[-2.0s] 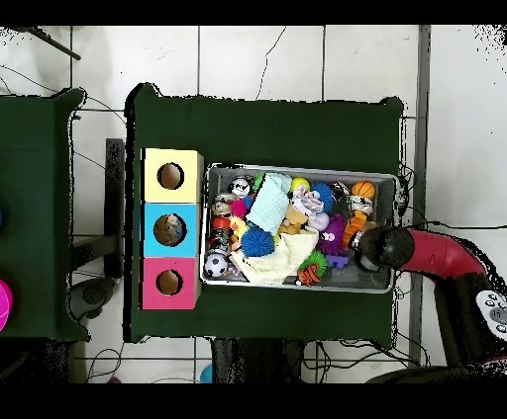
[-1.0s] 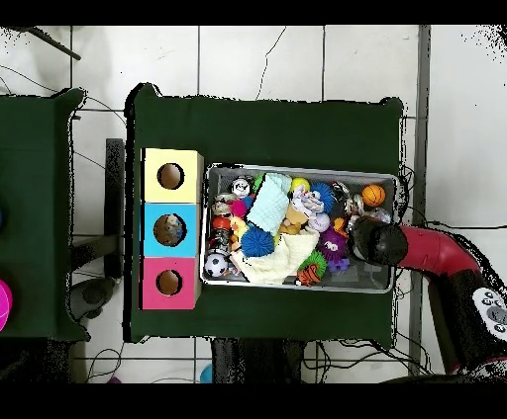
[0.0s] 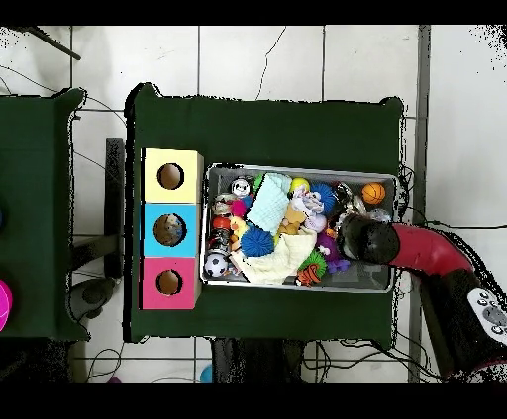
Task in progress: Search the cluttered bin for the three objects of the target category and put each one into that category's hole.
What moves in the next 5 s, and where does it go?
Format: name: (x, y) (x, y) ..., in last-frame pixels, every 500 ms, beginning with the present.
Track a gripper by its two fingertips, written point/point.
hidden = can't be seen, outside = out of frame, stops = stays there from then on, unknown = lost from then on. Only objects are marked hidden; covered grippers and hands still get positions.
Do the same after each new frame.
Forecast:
gripper: (338, 219)/(351, 225) (350, 223)/(362, 231) (356, 213)/(368, 221) (362, 194)/(375, 202) (364, 182)/(377, 190) (369, 185)/(382, 193) (389, 196)/(402, 204) (393, 204)/(407, 211) (384, 202)/(397, 208) (392, 203)/(404, 209) (386, 217)/(399, 223)

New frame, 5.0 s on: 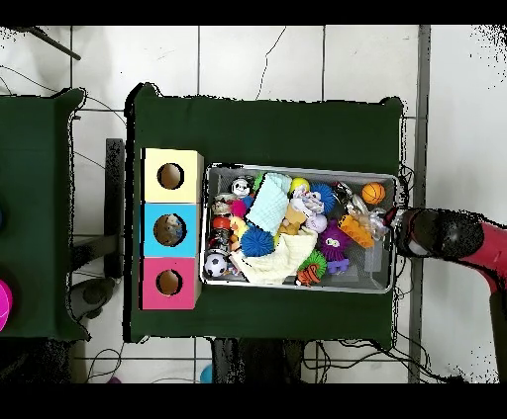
gripper: (386, 217)/(399, 223) (372, 223)/(385, 228) (354, 225)/(368, 229) (353, 224)/(366, 228) (367, 223)/(381, 229) (376, 222)/(390, 228) (386, 209)/(400, 215) (390, 204)/(404, 210) (387, 203)/(401, 209) stops

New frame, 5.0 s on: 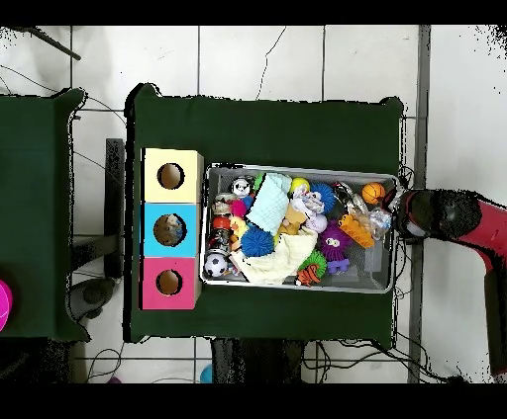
crushed silver can: (354, 206) (354, 206) (354, 206) (354, 206) (354, 206) (354, 206) (354, 206) (346, 209) (341, 212) stops
gripper: (384, 201)/(397, 207) (385, 201)/(397, 207) (384, 201)/(397, 207) (384, 201)/(397, 207) (384, 201)/(397, 207) (384, 201)/(397, 207) (383, 200)/(395, 207) (347, 208)/(359, 214) (317, 219)/(330, 224) (314, 225)/(326, 231) (321, 232)/(334, 239)

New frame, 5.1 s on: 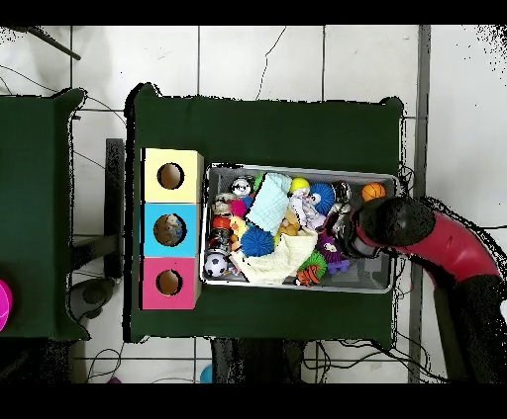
gripper: (327, 231)/(340, 239) (352, 204)/(365, 212) (365, 192)/(378, 200) (376, 186)/(387, 195) (400, 173)/(411, 182) (404, 171)/(415, 180) (391, 174)/(402, 182) (381, 186)/(393, 194) (364, 206)/(376, 213) (364, 218)/(376, 225) (368, 222)/(380, 229)

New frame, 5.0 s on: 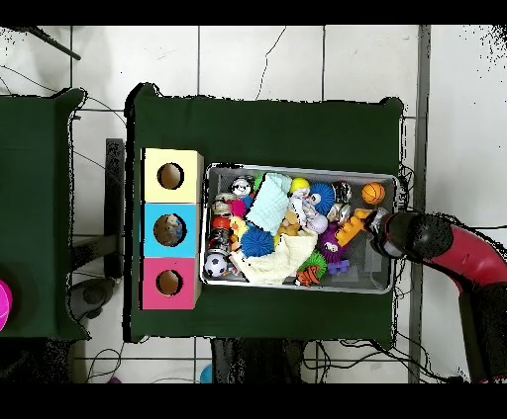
gripper: (368, 222)/(380, 229) (370, 218)/(382, 225) (378, 215)/(390, 222) (396, 201)/(409, 209) (400, 188)/(412, 196) (391, 190)/(403, 198) (389, 191)/(402, 198) (389, 192)/(402, 199) (378, 198)/(390, 204) (369, 203)/(382, 209) (369, 205)/(382, 211)

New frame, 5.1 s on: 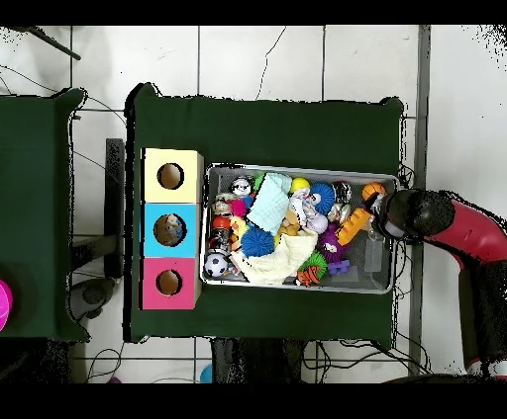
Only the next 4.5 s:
clear crumpled plastic bottle: (376, 225) (376, 225) (376, 225) (376, 225) (376, 228) (375, 232) stops
gripper: (370, 205)/(382, 212) (369, 206)/(382, 212) (364, 209)/(376, 215) (363, 214)/(375, 220) (372, 214)/(385, 220) stops

